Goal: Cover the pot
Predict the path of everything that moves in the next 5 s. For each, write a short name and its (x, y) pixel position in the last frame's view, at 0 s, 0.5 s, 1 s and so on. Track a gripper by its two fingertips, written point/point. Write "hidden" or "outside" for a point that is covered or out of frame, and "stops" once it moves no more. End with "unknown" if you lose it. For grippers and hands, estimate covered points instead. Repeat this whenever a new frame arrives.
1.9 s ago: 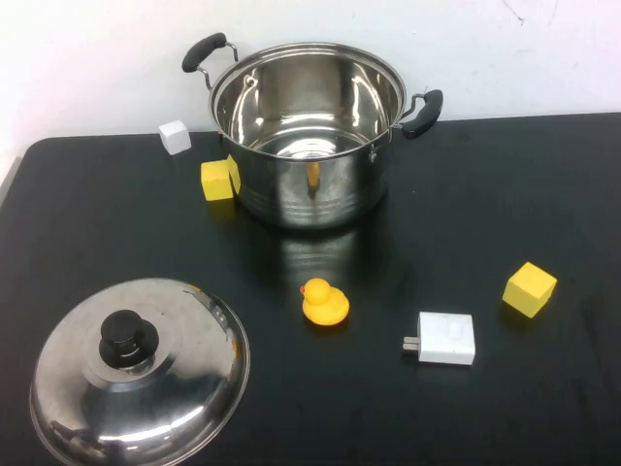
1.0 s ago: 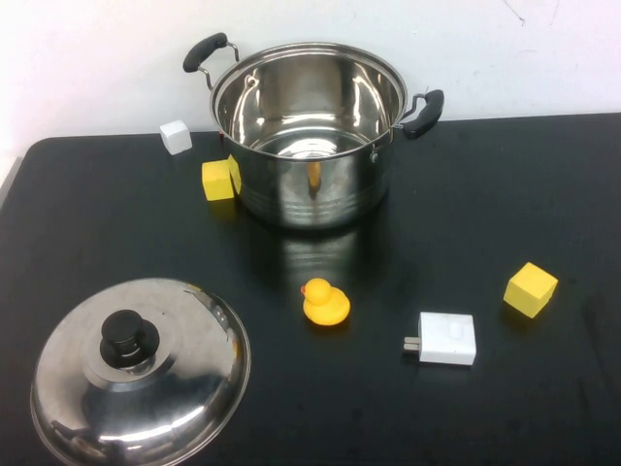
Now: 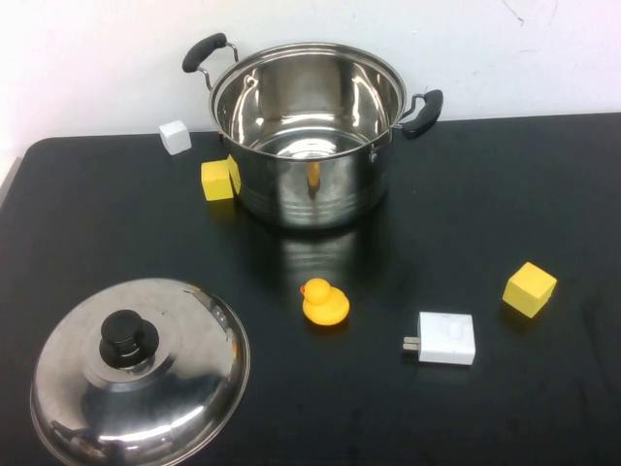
steel pot lid with black knob: (140, 373) (140, 373) (140, 373) (140, 373) (140, 373) (140, 373) (140, 373) (140, 373) (140, 373) (139, 371) (134, 331)
robot's left gripper: outside outside outside outside outside outside outside outside (83, 270)/(147, 288) (103, 291)/(145, 300) (89, 282)/(124, 284)

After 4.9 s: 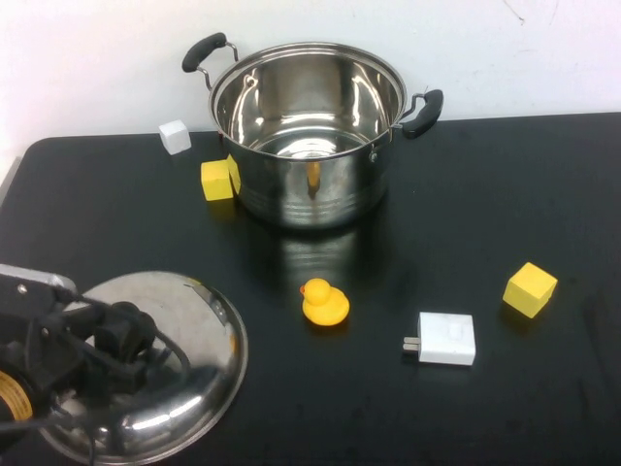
steel pot lid with black knob: (138, 366) (117, 193) (202, 65) (283, 44) (302, 67) (309, 86) (308, 95) stops
robot's left gripper: (104, 284)/(137, 289) outside/(42, 162) outside outside outside outside outside outside outside outside outside

